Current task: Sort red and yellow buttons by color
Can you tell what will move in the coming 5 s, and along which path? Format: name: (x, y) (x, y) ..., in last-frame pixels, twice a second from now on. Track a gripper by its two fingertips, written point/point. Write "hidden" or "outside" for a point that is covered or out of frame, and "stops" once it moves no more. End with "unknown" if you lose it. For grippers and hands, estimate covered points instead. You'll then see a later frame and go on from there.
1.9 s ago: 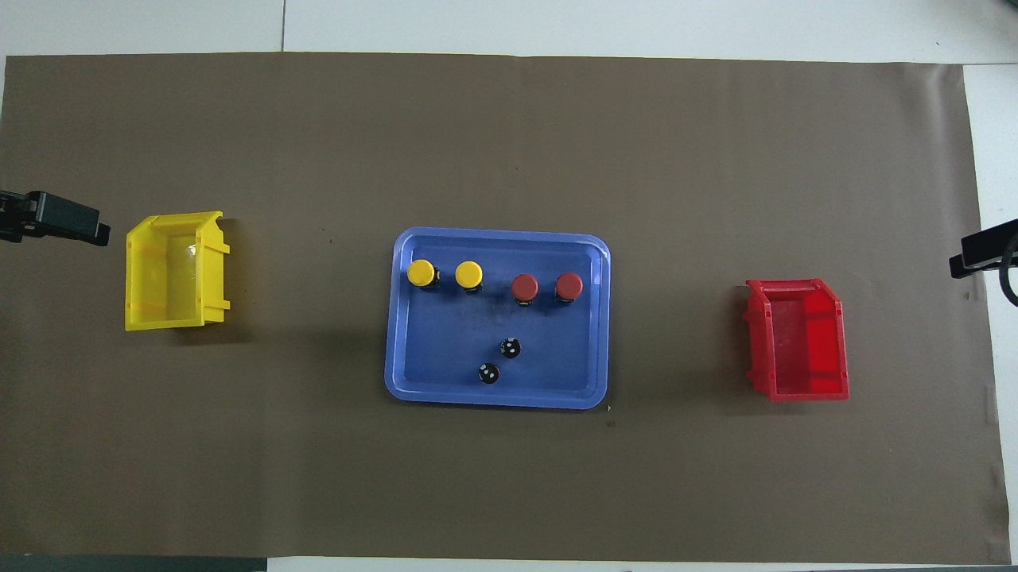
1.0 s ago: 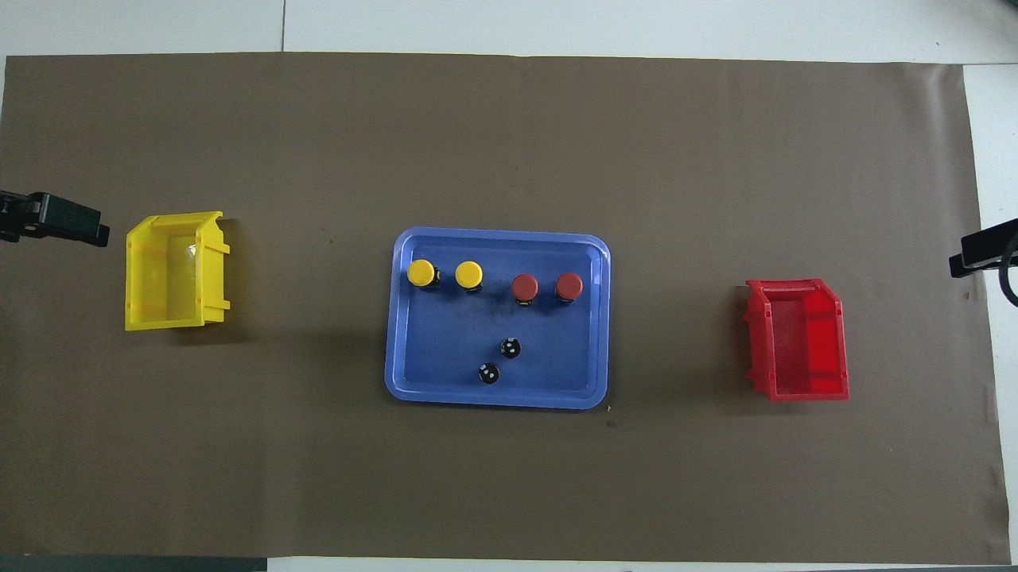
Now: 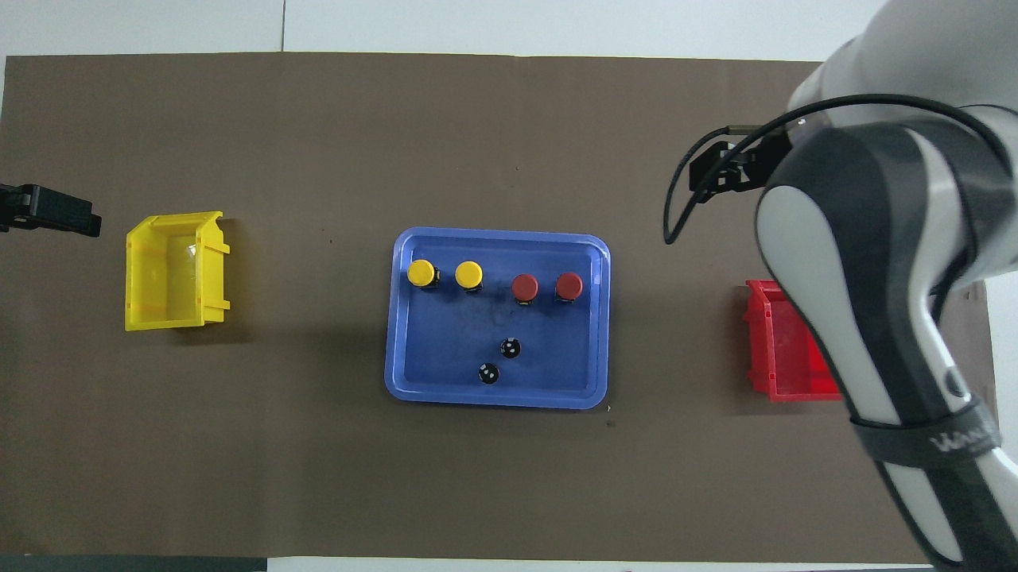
red button: (568, 288) hidden (568, 288) (568, 288) hidden hidden hidden hidden (773, 256) (792, 305) (805, 341)
robot's left gripper: (89, 224)/(3, 221) (87, 225)/(2, 221) (85, 225)/outside (88, 226)/(3, 224) (87, 224)/(1, 221) (82, 223)/outside (65, 226)/outside (79, 224)/outside (303, 254)/(230, 264) (417, 272)/(355, 280) (444, 272)/(389, 279)
robot's right gripper: (778, 196)/(699, 193) (636, 245)/(572, 243) (608, 269)/(552, 268) (605, 277)/(554, 276) (603, 281)/(554, 280) (597, 284)/(550, 284) (591, 288)/(554, 288) (594, 271)/(571, 271) (781, 251)/(754, 251) (836, 317)/(812, 318) (825, 337)/(801, 340)

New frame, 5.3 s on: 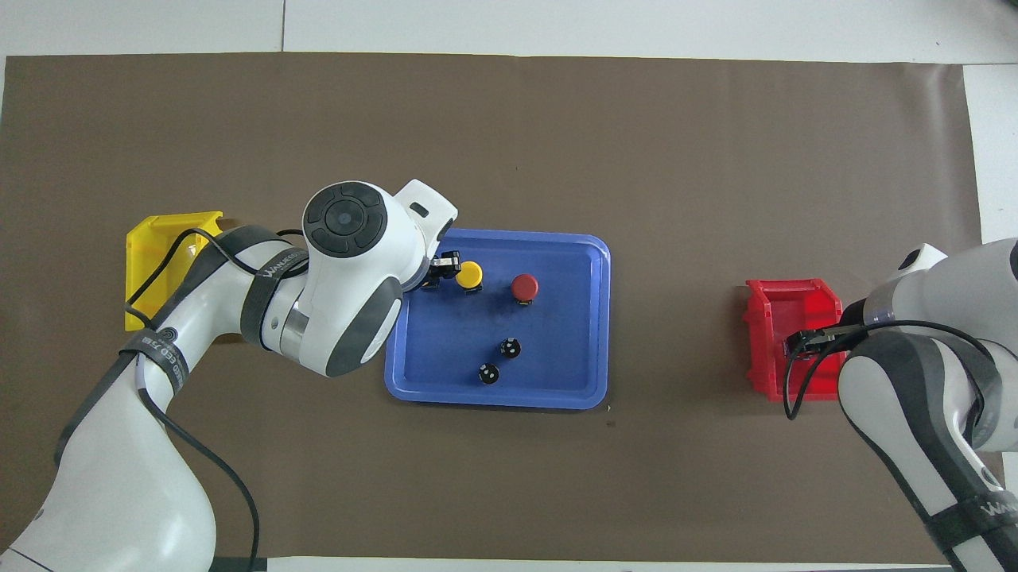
yellow button: hidden (377, 273) (255, 259) (167, 257) (159, 275) (168, 294) (169, 301) stops
robot's left gripper: (433, 273)/(406, 278) (423, 271)/(396, 276) (262, 251)/(231, 254) (150, 247)/(119, 252) (161, 271)/(132, 275) (176, 294)/(149, 297) (179, 300)/(152, 303) (162, 287)/(109, 291) (117, 263)/(37, 260) (102, 255)/(18, 242) (110, 256)/(25, 243)
robot's right gripper: (822, 345)/(799, 347) (813, 353)/(791, 355) (814, 357)/(787, 360) (821, 354)/(787, 357) (849, 314)/(809, 319) (681, 231)/(632, 233) (572, 247)/(529, 245) (553, 264)/(510, 264) (556, 271)/(512, 270) (549, 282)/(506, 282) (540, 286)/(515, 286)

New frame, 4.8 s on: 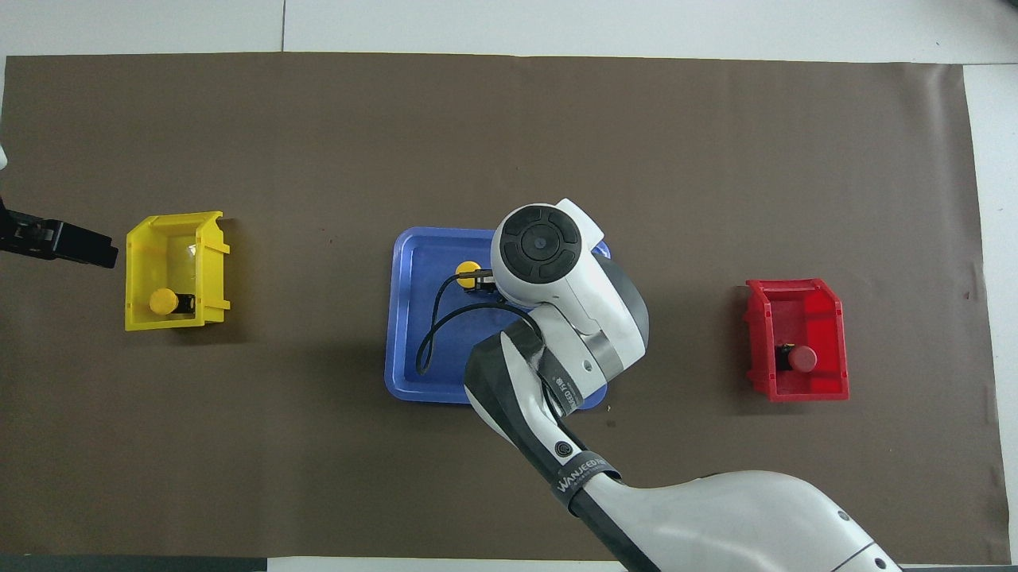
red button: hidden hidden (700, 256) (804, 281) (810, 309) (800, 321) (794, 321) stops
yellow button: (469, 276) (469, 276) (469, 276) (469, 276) hidden hidden hidden (237, 222) (187, 217) (139, 224) (158, 252)
robot's left gripper: (105, 256)/(21, 243) (112, 255)/(28, 243) (299, 249)/(227, 255) (458, 276)/(395, 284) (484, 279)/(425, 286) (494, 271)/(440, 279) (481, 271)/(455, 276) (357, 238)/(326, 242) (168, 209)/(137, 211) (142, 217)/(113, 218) (162, 247)/(134, 247)
robot's right gripper: (546, 286)/(508, 286) (545, 273)/(519, 272) (704, 249)/(673, 248) (832, 281)/(804, 282) (842, 307)/(815, 307) (830, 319)/(804, 320) (823, 318)/(797, 319) (811, 316)/(786, 318) (810, 315)/(777, 318) (841, 298)/(796, 303) (927, 259)/(851, 267)

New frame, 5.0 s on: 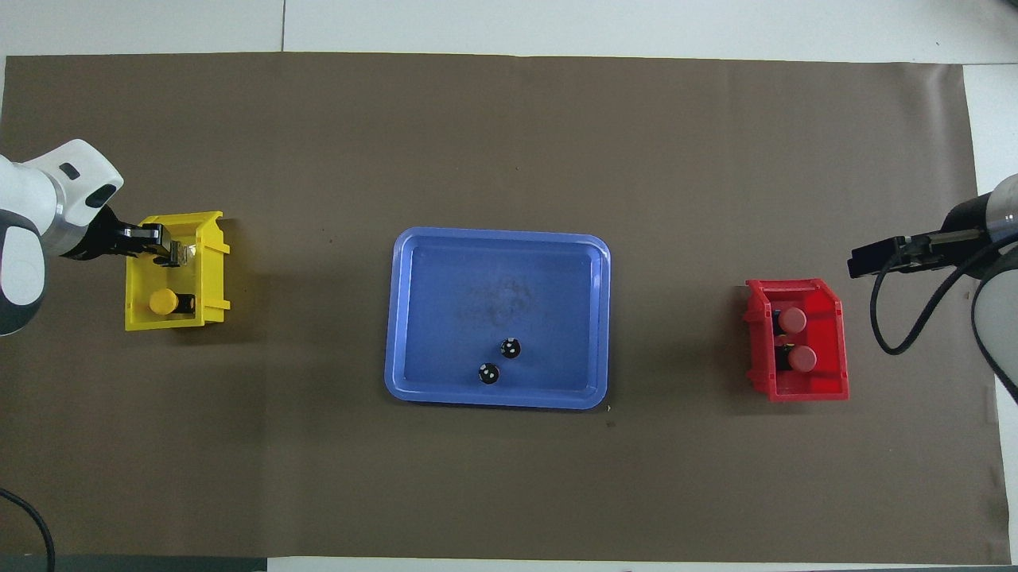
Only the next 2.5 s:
robot's left gripper: (163, 247)/(135, 248) (172, 250)/(145, 250) (183, 251)/(157, 251) (190, 243)/(131, 244) (148, 233)/(78, 234) (102, 258)/(18, 255)
robot's right gripper: (931, 258)/(855, 266) outside/(928, 241) (1007, 238)/(919, 241) stops

